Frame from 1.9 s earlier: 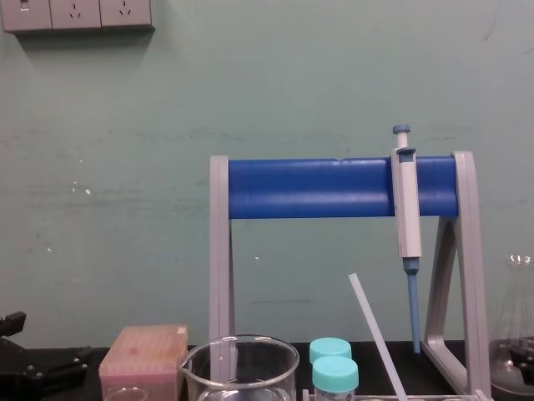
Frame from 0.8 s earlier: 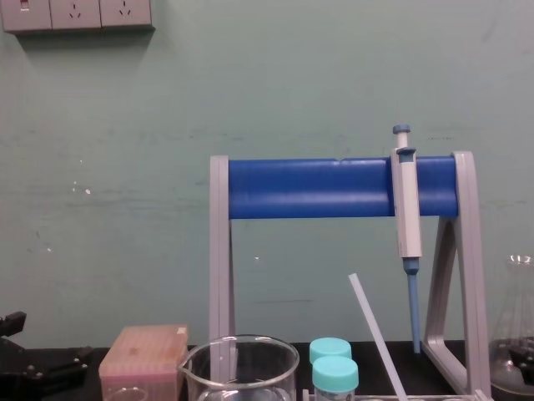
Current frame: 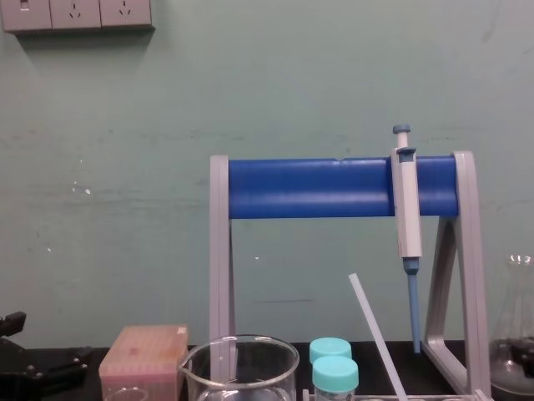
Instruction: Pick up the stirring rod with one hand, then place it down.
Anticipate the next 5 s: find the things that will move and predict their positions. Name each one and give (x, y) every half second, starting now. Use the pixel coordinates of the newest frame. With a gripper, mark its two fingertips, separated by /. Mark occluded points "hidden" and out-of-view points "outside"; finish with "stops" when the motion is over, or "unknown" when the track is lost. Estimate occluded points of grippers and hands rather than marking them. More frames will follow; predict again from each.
white stirring rod: (399, 386) (399, 386) (399, 386) (399, 386) (399, 386) (399, 386) (399, 385) (400, 361) (417, 278) (467, 197) (497, 175)
right black gripper: (511, 354)/(532, 342) (431, 308)/(478, 287) (361, 317)/(406, 293) (333, 321)/(373, 298) (333, 320)/(365, 301) (333, 320)/(357, 304) (342, 316)/(355, 308) (353, 284)/(361, 279) (388, 194)/(397, 191) (449, 115)/(459, 112) (479, 98)/(491, 94)

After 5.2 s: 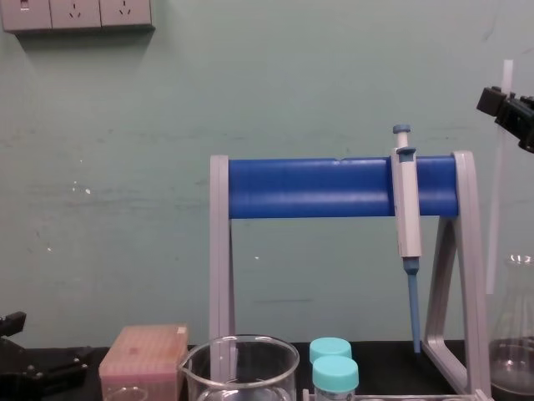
white stirring rod: (499, 177) (495, 181) (493, 183) (492, 185) (492, 188) (489, 193) (470, 210) (450, 228) (431, 251) (412, 296) (401, 340)
right black gripper: (481, 100)/(493, 97) (477, 104)/(489, 101) (476, 107)/(487, 103) (474, 109)/(485, 106) (473, 112)/(485, 108) (470, 116)/(482, 113) (448, 129)/(459, 126) (426, 142)/(436, 139) (403, 161)/(412, 159) (379, 209)/(387, 205) (363, 257)/(371, 252)

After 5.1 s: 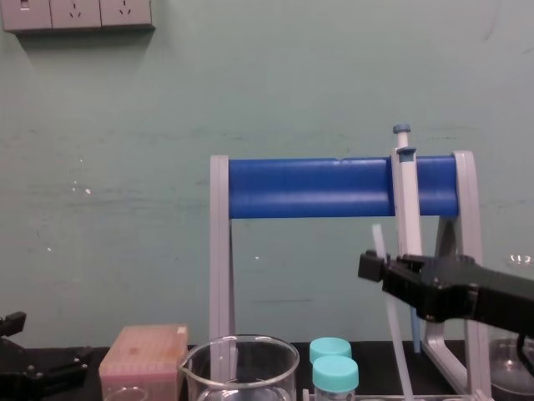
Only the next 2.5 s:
white stirring rod: (400, 348) (398, 362) (396, 376) (395, 388) stops
right black gripper: (360, 267)/(369, 261) (355, 279)/(368, 271) (349, 292)/(368, 280) (343, 304)/(369, 287) (354, 303)/(390, 280) (454, 296)/(503, 274)

